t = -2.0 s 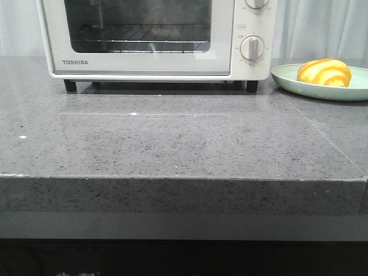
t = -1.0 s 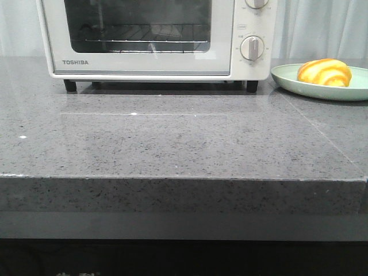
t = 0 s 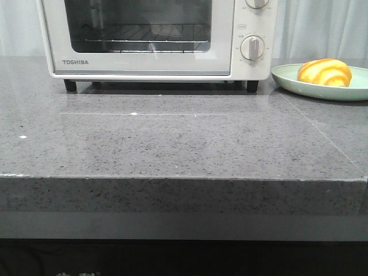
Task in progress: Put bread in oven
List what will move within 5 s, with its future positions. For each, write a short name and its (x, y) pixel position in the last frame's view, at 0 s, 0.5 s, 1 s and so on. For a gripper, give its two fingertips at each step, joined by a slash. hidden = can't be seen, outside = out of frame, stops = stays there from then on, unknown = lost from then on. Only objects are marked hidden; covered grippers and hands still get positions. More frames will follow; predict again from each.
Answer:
white oven door with glass window: (139, 33) (139, 33) (139, 33) (139, 33) (139, 33) (139, 33) (139, 33) (134, 34) (130, 82) (129, 94) (129, 94)
robot's right gripper: outside outside outside outside outside outside outside outside outside outside (353, 40)/outside

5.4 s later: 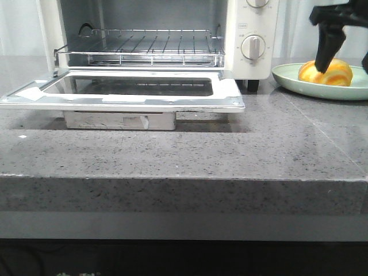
golden croissant bread: (325, 73) (325, 73) (338, 42) (294, 27) (209, 17) (172, 27) (151, 33) stops
robot's right gripper: (319, 68)/(355, 70) (314, 85)/(339, 86) (329, 47)/(356, 49) (328, 36)/(359, 38) (186, 31)/(217, 30) (150, 23)/(177, 19) (139, 43)/(174, 37) (175, 4)/(216, 0) outside outside outside

